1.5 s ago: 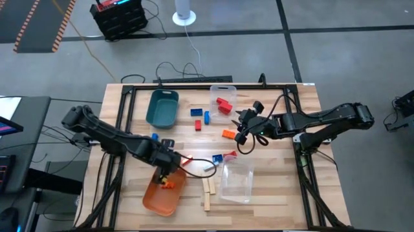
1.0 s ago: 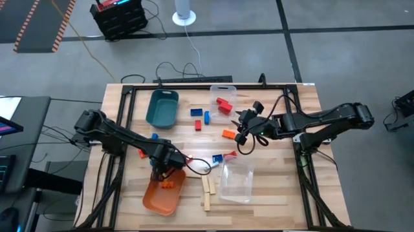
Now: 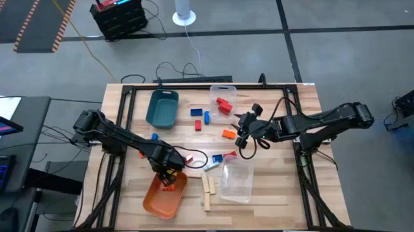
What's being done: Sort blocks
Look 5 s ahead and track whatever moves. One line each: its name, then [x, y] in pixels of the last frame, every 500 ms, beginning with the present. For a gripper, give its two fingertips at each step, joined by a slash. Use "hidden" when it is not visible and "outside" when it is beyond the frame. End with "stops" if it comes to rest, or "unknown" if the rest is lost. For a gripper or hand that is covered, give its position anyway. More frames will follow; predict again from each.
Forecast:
orange tray: [165, 195] [165, 194] [165, 194] [166, 193] [169, 193] [173, 192] [176, 192] [170, 194] stops
robot's left gripper: [158, 171]/[162, 176] [163, 160]/[163, 167] [171, 165]/[168, 170] [170, 167]/[170, 168] [170, 166]/[170, 167] [170, 168]/[170, 168] [169, 168]/[169, 170] [169, 169]/[169, 169] [168, 168]/[168, 169] [170, 161]/[169, 166] [164, 147]/[162, 151]

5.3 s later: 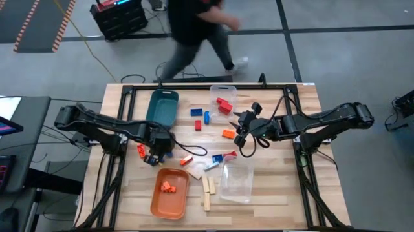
blue block: [168, 153] [168, 153] [168, 153] [170, 151] [176, 141] [189, 131] [197, 128] [199, 128] [199, 128] [199, 127] hidden
robot's left gripper: [165, 146]/[163, 151] [168, 146]/[164, 155] [166, 146]/[164, 152] [167, 147]/[165, 150] [174, 136]/[173, 140] [187, 127]/[187, 131] [195, 124]/[195, 128] [195, 125]/[195, 129] [195, 126]/[195, 130] [190, 121]/[191, 130] [176, 123]/[177, 132]
robot's right gripper: [229, 122]/[233, 115] [229, 123]/[233, 115] [229, 123]/[233, 115] [229, 123]/[233, 115] [229, 123]/[233, 116] [219, 123]/[222, 115] [200, 131]/[204, 119] [193, 135]/[196, 122] [194, 129]/[196, 123] [194, 128]/[195, 125] [223, 142]/[224, 139]

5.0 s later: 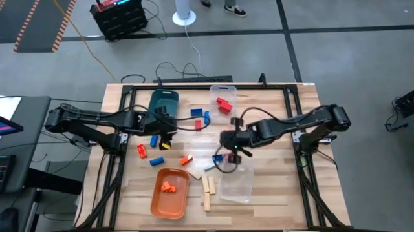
robot's left gripper: [176, 123]/[177, 132] [180, 124]/[180, 133] [173, 125]/[174, 135] [173, 121]/[175, 129] [190, 111]/[191, 118] [198, 108]/[198, 114] [197, 106]/[198, 116] [198, 108]/[198, 117] [197, 108]/[197, 117] [198, 110]/[198, 117] [195, 109]/[195, 114]
robot's right gripper: [223, 142]/[224, 139] [232, 177]/[232, 173] [236, 174]/[237, 164] [232, 149]/[233, 140] [239, 130]/[241, 122] stops

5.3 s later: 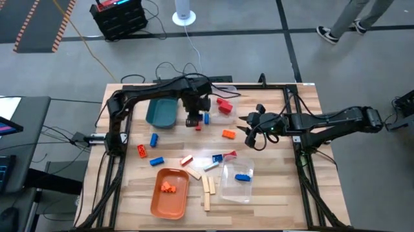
blue block: [196, 117] [196, 133] [194, 139] [194, 141] [195, 141] [198, 141] [205, 144] [222, 159] [237, 173] [235, 168] [234, 164]
robot's left gripper: [198, 117]/[198, 122] [200, 136]/[198, 139] [196, 138]/[194, 142] [195, 143]/[192, 146] [197, 142]/[194, 146] [199, 141]/[196, 145] [199, 135]/[195, 143] [184, 137]/[181, 145] [175, 133]/[173, 141] stops
robot's right gripper: [236, 127]/[239, 120] [221, 145]/[222, 136] [204, 147]/[203, 137] [198, 146]/[197, 137] [197, 147]/[196, 138] [197, 143]/[197, 139] [204, 146]/[204, 144] [232, 168]/[231, 166] [237, 172]/[237, 167] [237, 160]/[238, 150] [238, 141]/[240, 133]

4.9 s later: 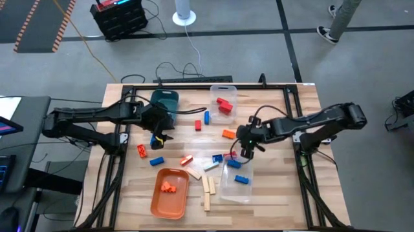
orange block: [228, 134] [228, 134] [228, 134] [232, 137] [236, 140] [239, 142] stops
robot's right gripper: [238, 143]/[240, 135] [236, 135]/[240, 127] [226, 139]/[228, 130] [227, 140]/[229, 132] [232, 136]/[232, 136] [236, 137]/[237, 133] [238, 148]/[241, 137] [239, 149]/[242, 139] [238, 146]/[241, 136] [246, 145]/[247, 134] [244, 150]/[246, 139]

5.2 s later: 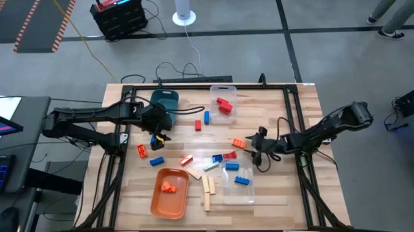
orange block: [239, 143] [239, 143] [237, 144] [240, 135] [219, 133] [198, 136] [189, 134] [189, 135] [184, 138] [180, 141] [175, 152]
robot's left gripper: [171, 131]/[171, 139] [171, 131]/[171, 139] [171, 131]/[172, 139] [188, 129]/[186, 139] [195, 127]/[193, 137] [191, 126]/[190, 139] [193, 129]/[191, 143] [193, 131]/[193, 138] [193, 131]/[193, 138] [186, 133]/[186, 139] [172, 165]/[169, 171]
robot's right gripper: [243, 150]/[246, 139] [239, 150]/[243, 140] [240, 147]/[242, 142] [242, 140]/[242, 137] [222, 137]/[222, 134] [200, 141]/[201, 138] [193, 138]/[193, 135] [195, 136]/[196, 134] [196, 139]/[196, 135] [208, 140]/[209, 129] [217, 136]/[220, 126]

